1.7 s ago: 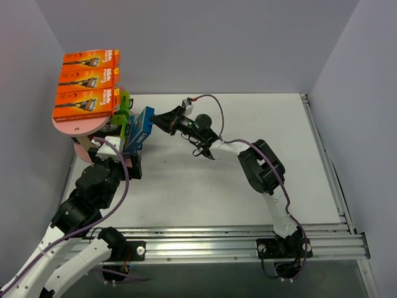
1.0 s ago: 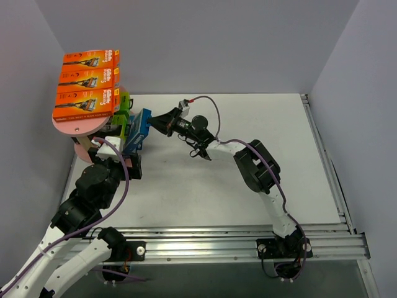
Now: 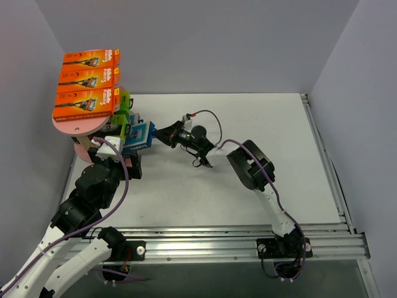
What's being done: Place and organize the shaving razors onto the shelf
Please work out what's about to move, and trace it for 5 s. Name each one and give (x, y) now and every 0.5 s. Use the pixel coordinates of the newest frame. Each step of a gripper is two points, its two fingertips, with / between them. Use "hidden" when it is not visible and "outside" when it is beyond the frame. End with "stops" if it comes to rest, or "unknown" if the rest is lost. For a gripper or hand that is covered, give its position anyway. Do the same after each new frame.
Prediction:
blue razor box: (135, 138) (135, 139) (135, 139) (134, 139) (132, 138) (130, 140) (127, 142) (124, 142) (121, 142) stops
robot's right gripper: (152, 133)/(152, 133) (153, 136)/(153, 136) (153, 137)/(153, 137) (152, 134)/(152, 134) (151, 135)/(151, 135) (148, 135)/(148, 135) (145, 140)/(145, 140) (142, 140)/(142, 140) (139, 137)/(139, 137) stops

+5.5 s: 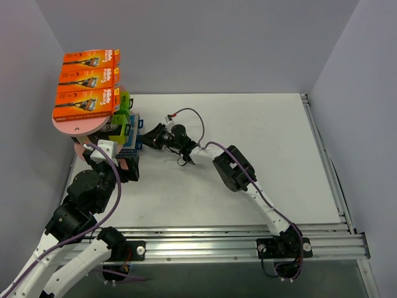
robot's right gripper: (136, 139)/(137, 140) (136, 140)/(137, 141) (138, 142)/(139, 144) (148, 142)/(149, 145) (145, 137)/(147, 140) (140, 134)/(142, 137) (139, 135)/(140, 138) (137, 134)/(139, 137) stops

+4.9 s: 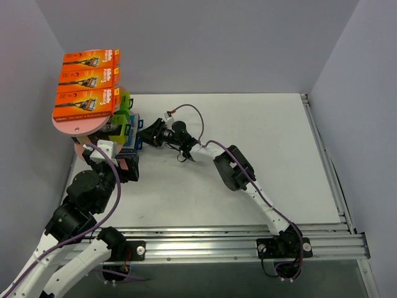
robot's right gripper: (136, 135)/(137, 138) (139, 138)/(141, 142) (148, 136)/(150, 140) (149, 136)/(150, 138) (140, 130)/(141, 133) (138, 132)/(139, 134) (138, 133)/(140, 135) (134, 130)/(136, 132) (134, 131)/(136, 133) (137, 129)/(139, 132) (216, 95)/(227, 99)

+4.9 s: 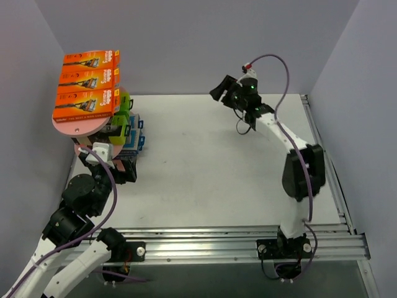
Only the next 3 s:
robot's left gripper: (109, 152)/(135, 155) (110, 152)/(136, 155) (111, 151)/(137, 154) (95, 137)/(124, 138) (80, 114)/(111, 111) (89, 150)/(116, 146) (98, 155)/(123, 153)
robot's right gripper: (209, 93)/(219, 98) (214, 138)/(234, 137) (214, 151)/(239, 147) (230, 142)/(255, 141) (247, 113)/(271, 117) (256, 125)/(279, 132) (255, 133)/(278, 139)

